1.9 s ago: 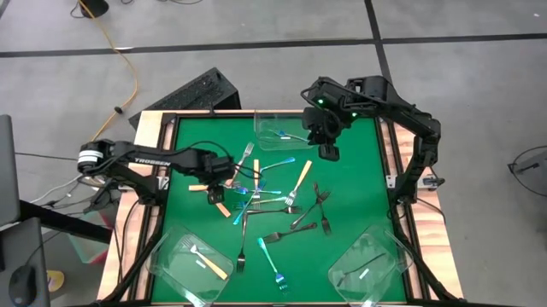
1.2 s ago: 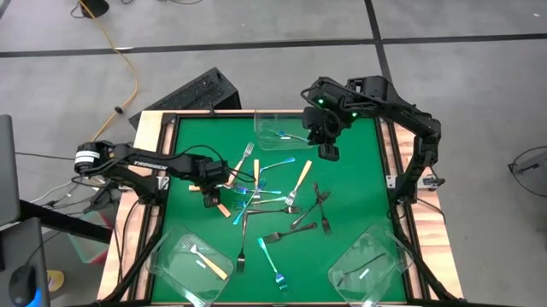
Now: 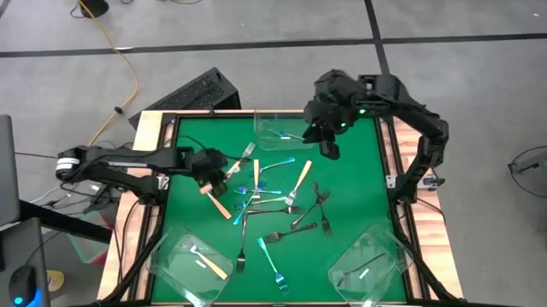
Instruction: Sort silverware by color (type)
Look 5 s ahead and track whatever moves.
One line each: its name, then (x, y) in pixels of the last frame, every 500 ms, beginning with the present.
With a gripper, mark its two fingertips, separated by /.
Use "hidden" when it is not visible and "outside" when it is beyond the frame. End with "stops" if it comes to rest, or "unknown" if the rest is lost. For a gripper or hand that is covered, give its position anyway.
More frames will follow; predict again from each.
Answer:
fork with wooden handle: (220, 179) (221, 134) (221, 119) (246, 129) (266, 138) (269, 141) stops
robot's left gripper: (226, 175)/(227, 176) (222, 126)/(222, 127) (224, 117)/(224, 118) (252, 127)/(252, 129) (266, 136)/(266, 137) (270, 137)/(270, 139) (270, 137)/(270, 139) (270, 138)/(270, 139) (270, 139)/(270, 140) (270, 139)/(270, 140) (268, 133)/(270, 142)
robot's right gripper: (303, 143)/(303, 137) (302, 122)/(300, 114) (287, 145)/(284, 139) (273, 141)/(270, 135) (272, 139)/(268, 124) (272, 141)/(267, 126) (270, 138)/(268, 128) (270, 136)/(268, 130) (264, 140)/(263, 131) (264, 134)/(264, 132) (264, 133)/(264, 131)

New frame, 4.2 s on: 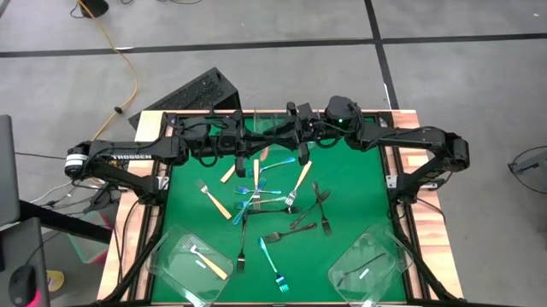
fork with wooden handle: (268, 141) (268, 142) (269, 143) (271, 144) (271, 148) (265, 165) (247, 189) (219, 223) (203, 247) (204, 259) (209, 260)
robot's left gripper: (270, 139)/(270, 140) (269, 136)/(270, 138) (265, 134)/(267, 143) (238, 128)/(244, 136) (214, 115)/(221, 121) (203, 109)/(209, 112) (190, 108)/(195, 111) (186, 114)/(190, 117) (186, 117)/(191, 120) (187, 121)/(192, 124) (187, 122)/(192, 126)
robot's right gripper: (265, 136)/(264, 131) (264, 133)/(264, 132) (264, 131)/(264, 129) (269, 119)/(269, 118) (266, 140)/(266, 139) (261, 161)/(261, 160) (240, 183)/(240, 182) (212, 218)/(212, 217) (193, 245)/(192, 244) (197, 257)/(197, 256) (201, 257)/(201, 256)

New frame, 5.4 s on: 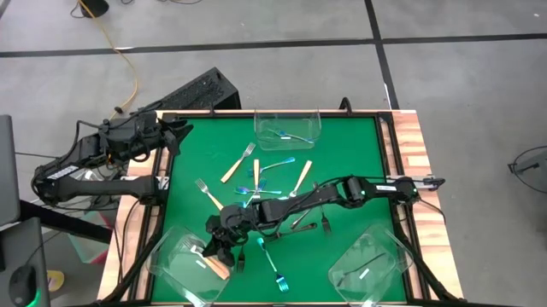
robot's left gripper: (187, 122)/(192, 126) (187, 122)/(192, 125) (187, 122)/(192, 126) (187, 123)/(192, 126) (187, 123)/(192, 126) (187, 123)/(192, 126) (190, 127)/(194, 131) (192, 133)/(197, 139) (193, 139)/(197, 145) stops
robot's right gripper: (202, 256)/(202, 255) (202, 254)/(202, 252) (202, 256)/(202, 251) (202, 255)/(201, 249) (200, 248)/(200, 242) (209, 250)/(209, 244) (212, 238)/(212, 233) (258, 202)/(259, 195) (292, 215)/(294, 208) (281, 257)/(285, 251) (272, 275)/(279, 263)

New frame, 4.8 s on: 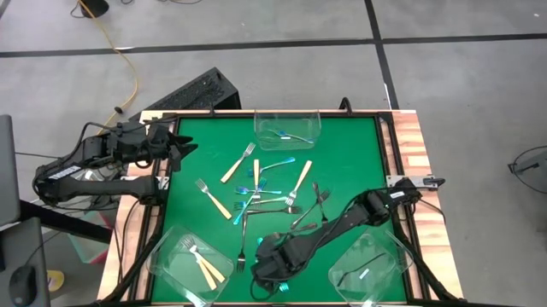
iridescent blue fork: (273, 265) (273, 265) (274, 264) (275, 263) (273, 260) (266, 242) (259, 197) (268, 146) (283, 122) (285, 125) (287, 129)
robot's left gripper: (192, 140)/(197, 145) (192, 140)/(197, 145) (192, 140)/(197, 144) (191, 139)/(196, 142) (190, 137)/(195, 140) (189, 135)/(195, 139) (188, 133)/(194, 137) (184, 128)/(191, 132) (177, 120)/(185, 123) stops
robot's right gripper: (274, 272)/(279, 263) (267, 274)/(276, 263) (271, 275)/(280, 265) (279, 273)/(283, 269) (280, 270)/(281, 270) (272, 254)/(273, 253) (270, 195)/(271, 195) (277, 143)/(277, 142) (291, 120)/(291, 119) (289, 125)/(289, 125) (292, 133)/(293, 132)

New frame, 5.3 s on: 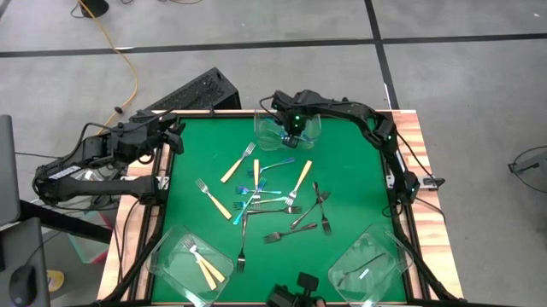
robot's left gripper: (176, 120)/(184, 124) (176, 120)/(184, 124) (176, 120)/(184, 124) (177, 120)/(185, 124) (177, 120)/(185, 124) (195, 125)/(202, 131) (213, 138)/(219, 144) (215, 134)/(220, 141) stops
robot's right gripper: (293, 134)/(293, 134) (291, 136)/(291, 135) (292, 139)/(292, 137) (290, 141)/(291, 138) (285, 137)/(288, 131) (285, 115)/(288, 108) (315, 118)/(318, 111) (333, 155)/(338, 148) (327, 192)/(335, 188) (316, 216)/(323, 212) (316, 216)/(324, 213)

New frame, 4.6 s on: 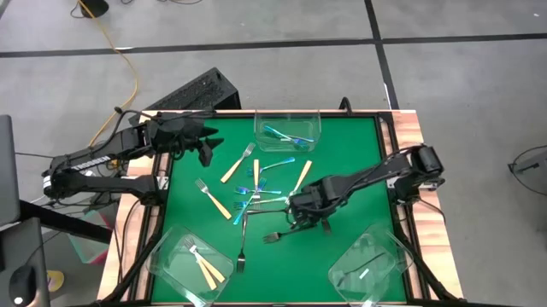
black fork: (322, 209) (322, 209) (322, 209) (323, 209) (324, 209) (322, 208) (316, 199) (312, 188) (313, 191) (328, 217) (364, 241)
robot's left gripper: (217, 132)/(222, 139) (218, 130)/(223, 137) (220, 130)/(226, 136) (220, 130)/(226, 136) (220, 129)/(225, 136) (217, 126)/(223, 132) stops
robot's right gripper: (314, 218)/(321, 214) (319, 214)/(327, 211) (317, 210)/(325, 206) (321, 213)/(328, 210) (327, 212)/(329, 211) (326, 211)/(327, 211) (319, 201)/(319, 201) (314, 190)/(314, 190) (315, 195)/(315, 194) (343, 218)/(343, 218) (375, 242)/(375, 242)

